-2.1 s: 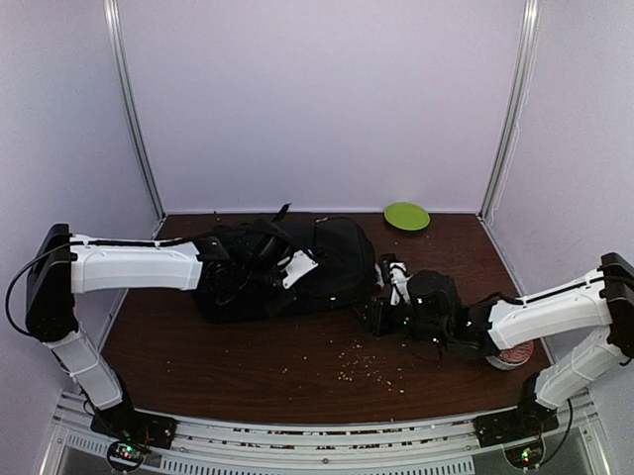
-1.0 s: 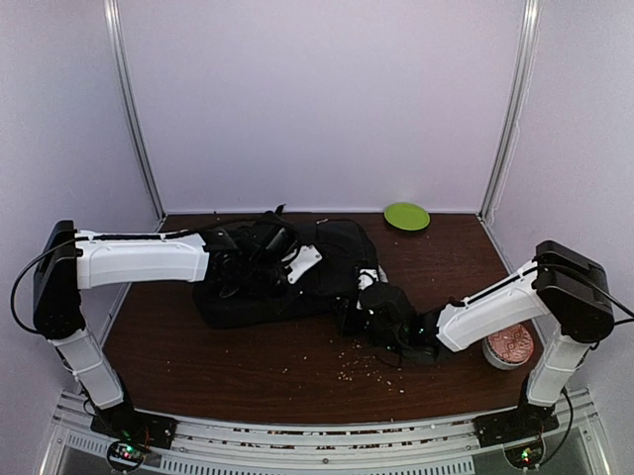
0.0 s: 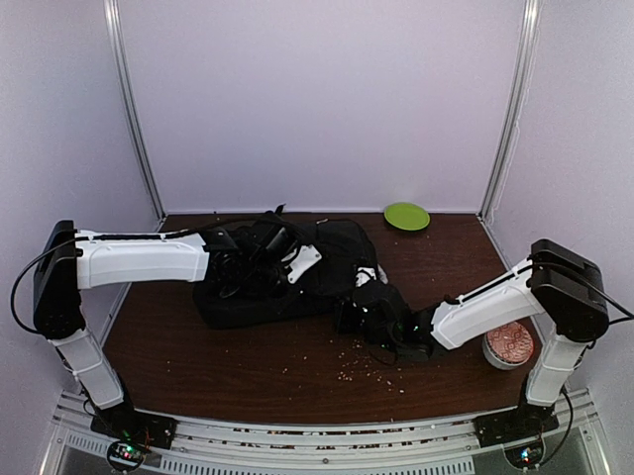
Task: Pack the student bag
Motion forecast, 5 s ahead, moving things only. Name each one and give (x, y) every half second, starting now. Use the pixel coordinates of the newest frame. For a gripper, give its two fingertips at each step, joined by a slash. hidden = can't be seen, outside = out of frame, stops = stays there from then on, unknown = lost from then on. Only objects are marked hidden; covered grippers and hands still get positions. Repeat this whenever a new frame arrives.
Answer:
black backpack: (287, 272) (289, 274) (294, 278) (296, 279) (296, 281) (295, 282) (294, 282) (291, 282) (285, 285) (288, 284) (295, 280)
left gripper: (276, 293)/(270, 292) (278, 297)/(272, 296) (279, 307)/(273, 306) (276, 312)/(271, 311) (273, 320)/(267, 319) (267, 326)/(261, 327) (265, 329)/(259, 330) (266, 332)/(260, 334) (249, 332)/(244, 337) (243, 320)/(238, 333) (238, 286)/(236, 296)
right gripper: (337, 301)/(340, 304) (355, 305)/(358, 308) (380, 308)/(382, 311) (384, 312)/(386, 315) (384, 315)/(386, 318) (385, 310)/(387, 314) (394, 302)/(396, 310) (417, 301)/(420, 314) (383, 265)/(390, 277) (371, 255)/(377, 266) (372, 283)/(374, 292)

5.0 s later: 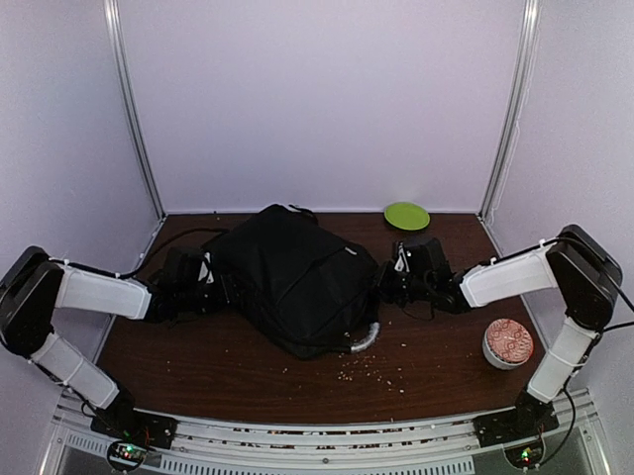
left gripper: (238, 288)/(236, 298) (236, 256)/(240, 265) (187, 290)/(201, 298) (223, 307)/(240, 321) (253, 308)/(257, 324) (263, 307)/(265, 323) (268, 308)/(269, 320) (269, 309)/(269, 318) (269, 310)/(269, 318) (269, 311)/(269, 317) (266, 315)/(266, 320)
right gripper: (372, 282)/(374, 292) (364, 291)/(370, 301) (336, 345)/(344, 357) (308, 354)/(316, 365) (307, 346)/(314, 357) (307, 344)/(315, 354) (309, 344)/(316, 353) (308, 342)/(315, 349) (309, 340)/(313, 344) (309, 339)/(313, 343) (313, 344)/(317, 348)

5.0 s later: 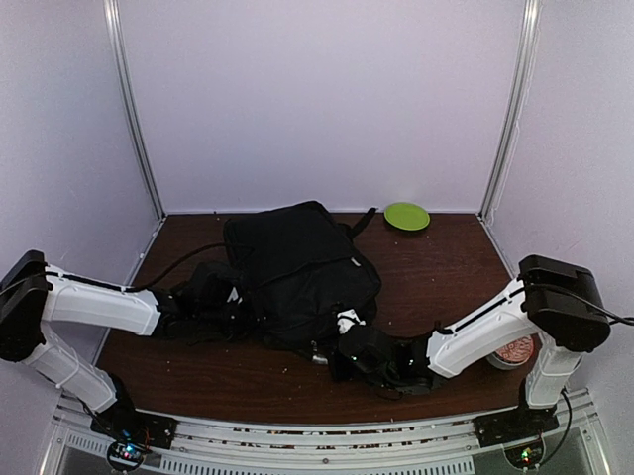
left gripper: (266, 315)/(266, 320) (266, 314)/(265, 319) (266, 313)/(265, 318) (266, 312)/(265, 316) (266, 311)/(265, 316) (266, 311)/(265, 316) (266, 311)/(265, 316) (264, 311)/(263, 316) (258, 316)/(257, 321) (252, 321)/(251, 326) (232, 316)/(231, 321)
right gripper: (313, 344)/(317, 348) (310, 342)/(318, 349) (305, 343)/(316, 342) (307, 343)/(317, 339) (310, 342)/(317, 338) (311, 342)/(317, 338) (316, 341)/(320, 338) (336, 339)/(339, 336) (364, 327)/(367, 324) (375, 317)/(378, 314) (372, 319)/(378, 316)

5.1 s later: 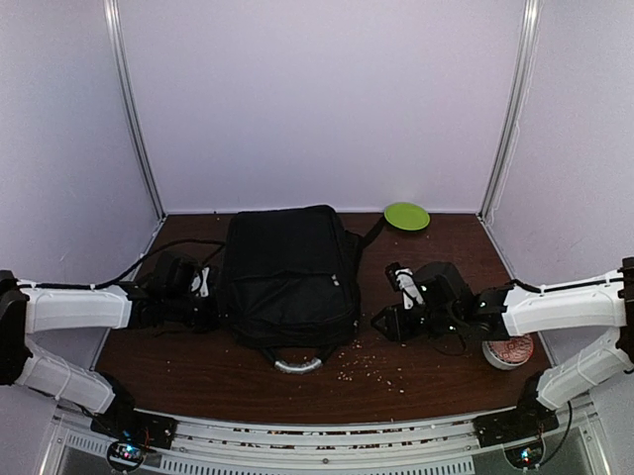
black backpack: (290, 280) (271, 281) stops
left gripper: (227, 315)/(226, 320) (198, 287)/(198, 293) (187, 230)/(194, 245) (216, 310)/(223, 323) (226, 318)/(232, 331) (225, 319)/(230, 331) (224, 323)/(228, 332) stops
right gripper: (371, 321)/(377, 317) (362, 314)/(368, 311) (363, 313)/(369, 309) (320, 310)/(327, 306) (294, 319)/(300, 314) (304, 322)/(310, 315) (302, 314)/(308, 308) (306, 313)/(312, 308) (306, 331)/(312, 325) (273, 343)/(280, 336) (283, 339)/(289, 336)

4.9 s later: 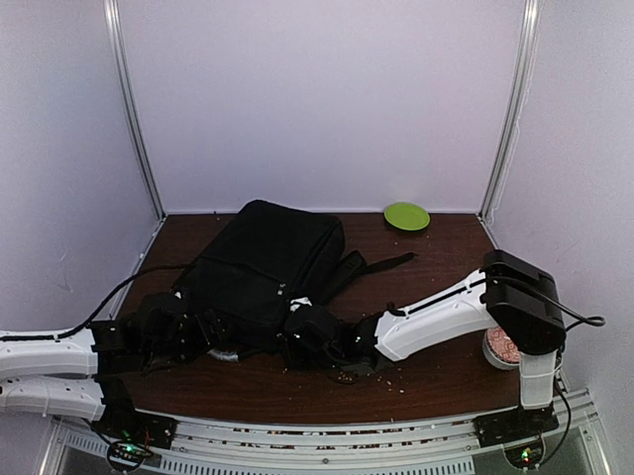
right gripper: (276, 338)/(281, 335) (302, 341)/(309, 337) (275, 338)/(281, 334) (279, 337)/(284, 333) (281, 338)/(286, 333) (280, 338)/(287, 332) (280, 338)/(287, 331) (279, 338)/(285, 332) (278, 338)/(283, 333) (279, 336)/(283, 333) (282, 335)/(285, 333)

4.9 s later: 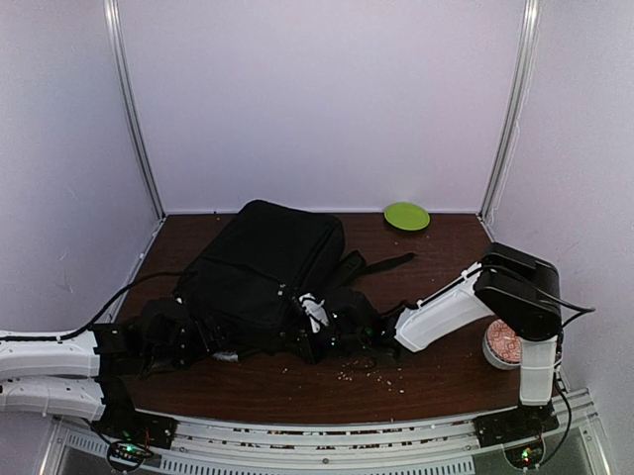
right gripper: (281, 335)/(284, 333) (289, 332)/(292, 330) (296, 329)/(298, 326) (298, 327)/(301, 324) (305, 323)/(308, 320) (310, 321)/(313, 318) (310, 320)/(313, 317) (312, 318)/(315, 315) (314, 313)/(316, 310) (311, 317)/(316, 308) (295, 320)/(302, 311)

